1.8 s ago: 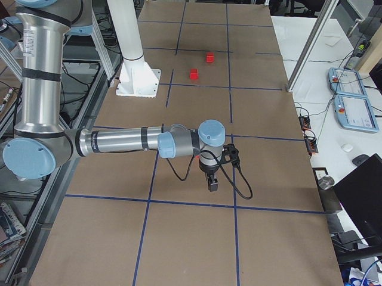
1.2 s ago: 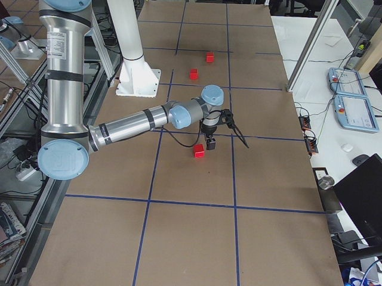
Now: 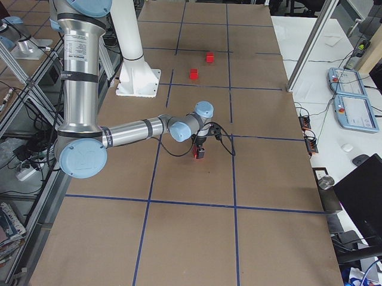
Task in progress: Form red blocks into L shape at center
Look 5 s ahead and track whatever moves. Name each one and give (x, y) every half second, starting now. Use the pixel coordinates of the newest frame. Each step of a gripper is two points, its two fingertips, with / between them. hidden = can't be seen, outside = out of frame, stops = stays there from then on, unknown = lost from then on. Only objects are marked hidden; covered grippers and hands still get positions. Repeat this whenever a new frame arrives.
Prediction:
red block: (199, 151) (202, 143) (206, 135) (208, 106) (208, 86) (207, 85) (205, 84) stops
robot's right gripper: (194, 144)/(198, 158) (194, 147)/(197, 156) (201, 130)/(203, 138) (207, 97)/(207, 104) (205, 83)/(205, 89) (201, 80)/(201, 85) (201, 82)/(201, 87) (201, 82)/(201, 87) (200, 81)/(200, 86) (201, 82)/(201, 87) (201, 78)/(201, 85)

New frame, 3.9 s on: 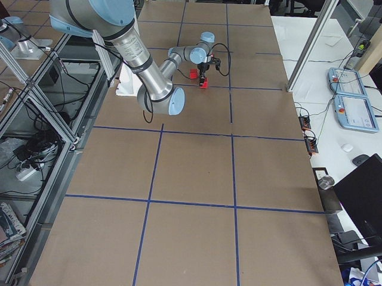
robot's left gripper: outside/(207, 1) outside/(207, 1) outside/(207, 1) outside/(207, 1) outside outside (216, 9)/(213, 13) (207, 27)/(205, 31) (199, 45)/(199, 51) (196, 58)/(197, 65) (195, 66)/(196, 73)
robot's right gripper: (200, 81)/(200, 86) (200, 82)/(201, 87) (200, 80)/(200, 86) (204, 73)/(204, 82) (221, 74)/(222, 83) (240, 96)/(244, 108) (241, 133)/(249, 147) (218, 170)/(226, 188) (203, 184)/(208, 204) stops

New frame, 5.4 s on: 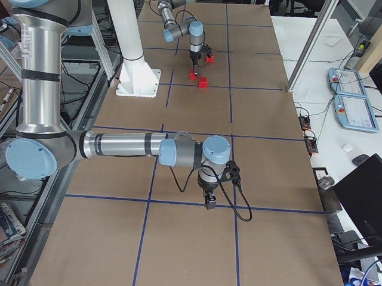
red block: (193, 74) (197, 71) (201, 68) (205, 66) (210, 71) (215, 77) (215, 81) (213, 83) stops
robot's left gripper: (194, 69)/(195, 77) (193, 72)/(193, 79) (193, 73)/(194, 78) (204, 66)/(204, 70) (213, 70)/(213, 75) (216, 77)/(216, 82) (213, 81)/(214, 86) (212, 82)/(212, 87) stops

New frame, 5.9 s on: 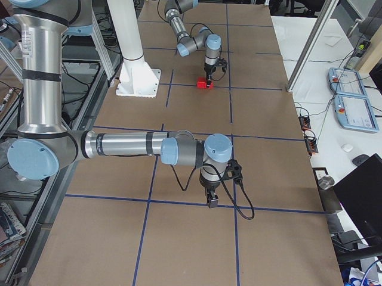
robot's left gripper: (207, 83)/(207, 88) (207, 83)/(207, 88) (208, 80)/(208, 88) (212, 67)/(213, 76) (211, 48)/(211, 55) (209, 47)/(209, 54) (208, 51)/(208, 58) (208, 54)/(208, 62) (208, 57)/(208, 62) (212, 57)/(214, 61) (212, 61)/(218, 63)

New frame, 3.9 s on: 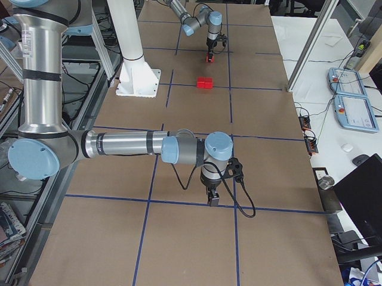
red block: (209, 57) (212, 58) (214, 58) (213, 62) (211, 68) (210, 73) (209, 75) stops
robot's left gripper: (208, 57)/(208, 63) (211, 57)/(212, 62) (213, 59)/(218, 62) (208, 67)/(215, 68) (207, 75)/(215, 75) (205, 77)/(213, 77) (204, 79)/(212, 79) stops

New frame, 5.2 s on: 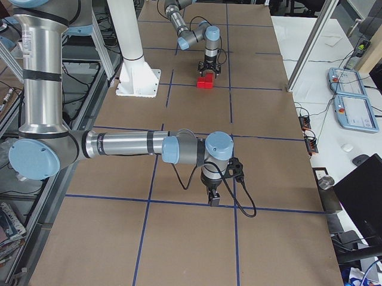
robot's left gripper: (202, 77)/(214, 78) (202, 59)/(214, 63) (209, 42)/(218, 48) (218, 25)/(222, 31) (222, 7)/(222, 13) outside/(215, 1) outside stops

